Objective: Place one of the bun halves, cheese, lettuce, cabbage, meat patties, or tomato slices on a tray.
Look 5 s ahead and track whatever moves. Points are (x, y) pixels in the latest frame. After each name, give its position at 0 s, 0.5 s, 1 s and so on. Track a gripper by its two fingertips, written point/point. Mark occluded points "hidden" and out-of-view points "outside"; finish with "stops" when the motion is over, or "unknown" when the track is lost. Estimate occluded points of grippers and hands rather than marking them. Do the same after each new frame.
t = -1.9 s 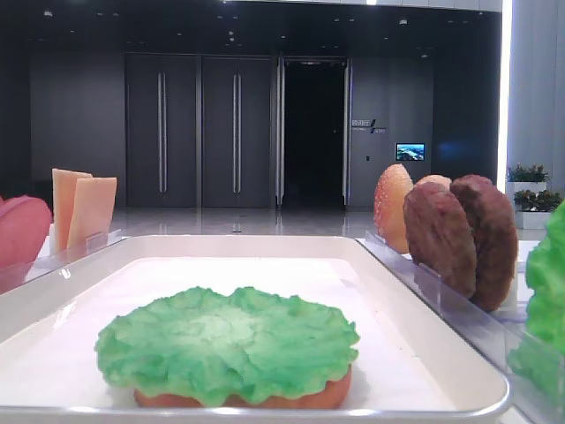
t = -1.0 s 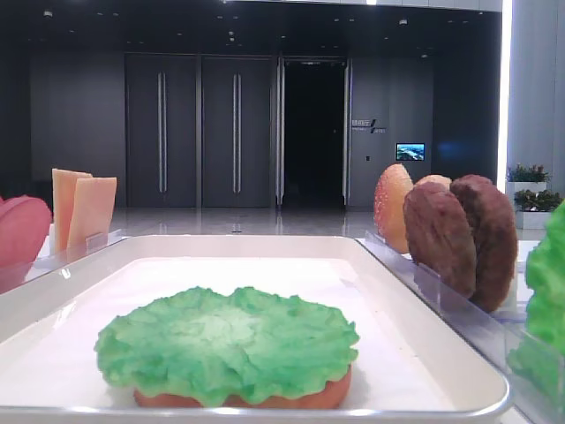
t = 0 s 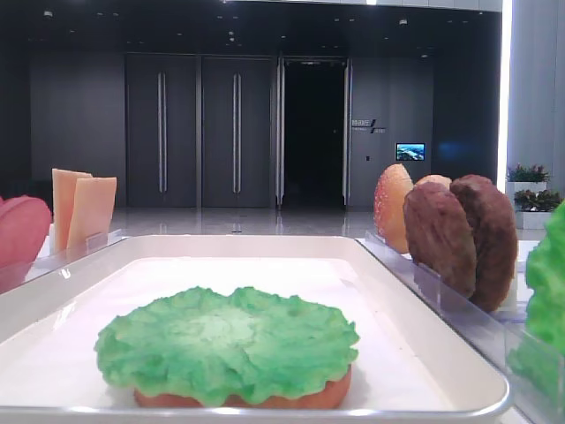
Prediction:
robot's left gripper: outside outside outside outside outside outside outside outside outside outside outside/(23, 151)

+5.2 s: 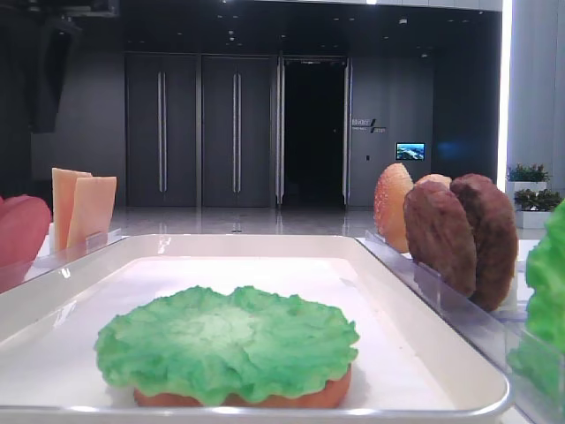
red tomato slice: (12, 248) (12, 248) (12, 248) (12, 248) (11, 249) (9, 231) (27, 180) (99, 128) (162, 133) (195, 156) (219, 224)
robot's left gripper: outside/(34, 151) outside/(39, 190) outside/(45, 224) outside/(34, 239) outside/(22, 249) outside/(1, 246) (6, 140)/(15, 140) (86, 124)/(96, 120) (170, 134)/(179, 125) (184, 146)/(193, 136) (214, 225)/(223, 216)

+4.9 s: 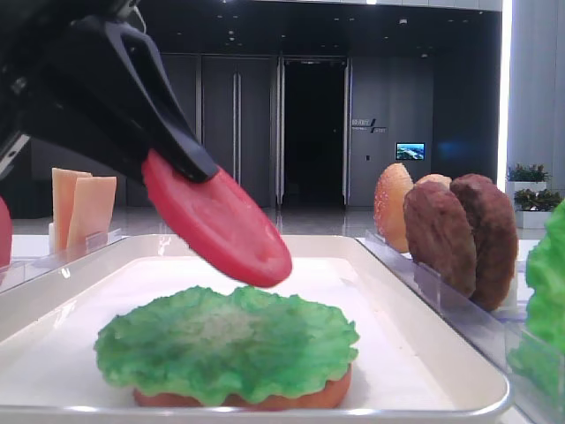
red tomato slice: (216, 218) (232, 257) (239, 282) (222, 309) (207, 334) stops
robot's left gripper: (210, 215)/(219, 206) (225, 255)/(234, 245) (237, 284)/(246, 274) (175, 342)/(241, 282) (121, 290)/(199, 241) (51, 187)/(117, 156) outside outside outside outside outside

